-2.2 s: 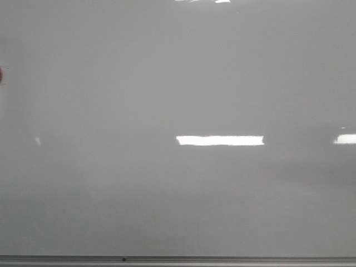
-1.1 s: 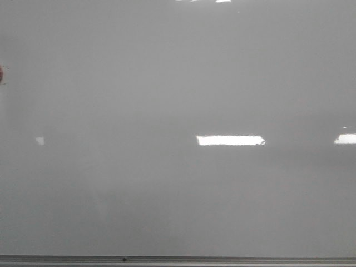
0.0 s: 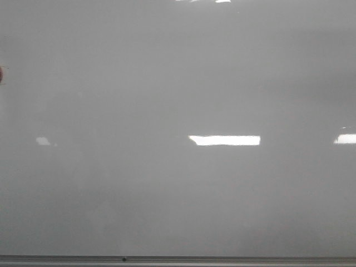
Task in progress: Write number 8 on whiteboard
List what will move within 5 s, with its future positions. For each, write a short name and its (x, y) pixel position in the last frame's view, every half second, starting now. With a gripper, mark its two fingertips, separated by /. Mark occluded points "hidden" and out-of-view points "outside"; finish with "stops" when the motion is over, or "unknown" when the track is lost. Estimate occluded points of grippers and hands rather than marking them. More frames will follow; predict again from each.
black marker with taped red magnet: (1, 75) (1, 75) (1, 75) (1, 75) (1, 75) hidden hidden hidden hidden (150, 94) (152, 91)
robot's left gripper: outside outside outside outside/(8, 105) outside/(17, 114) outside outside (65, 86)/(66, 89) (136, 163)/(134, 173) (150, 168)/(148, 179) (155, 163)/(154, 174)
robot's right gripper: outside outside outside outside outside outside outside outside (270, 89)/(269, 68) (156, 79)/(176, 63) (143, 71)/(165, 57)

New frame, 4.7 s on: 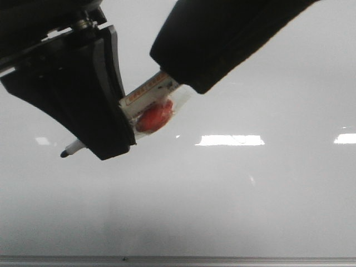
black marker with taped red magnet: (151, 93) (153, 90) (152, 92) (258, 57) (347, 31) (339, 22) (313, 11) (301, 28) (299, 47) (293, 41) (271, 20)
robot's left gripper: (152, 167)/(150, 177) (155, 163)/(154, 173) (155, 164)/(153, 178) (114, 85)/(112, 108) outside outside outside outside outside outside outside
robot's right gripper: (144, 69)/(167, 55) (144, 90)/(162, 75) (152, 88)/(159, 82) (224, 56)/(228, 52) outside outside outside (291, 7)/(304, 5) (311, 69)/(324, 67) (300, 56)/(312, 54) (277, 21)/(289, 20)

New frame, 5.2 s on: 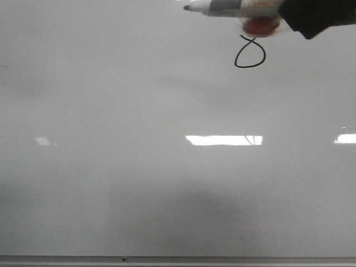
black marker with taped red magnet: (259, 8) (268, 56) (274, 64) (254, 71) (111, 33) hidden hidden hidden hidden hidden hidden
robot's left gripper: outside (169, 47)/(173, 69) (263, 103)/(282, 133) (268, 118)/(273, 129) (106, 69)/(112, 74) outside outside outside outside outside outside
robot's right gripper: (284, 16)/(292, 11) (312, 61)/(308, 52) (320, 67)/(314, 57) (323, 70)/(316, 58) outside stops

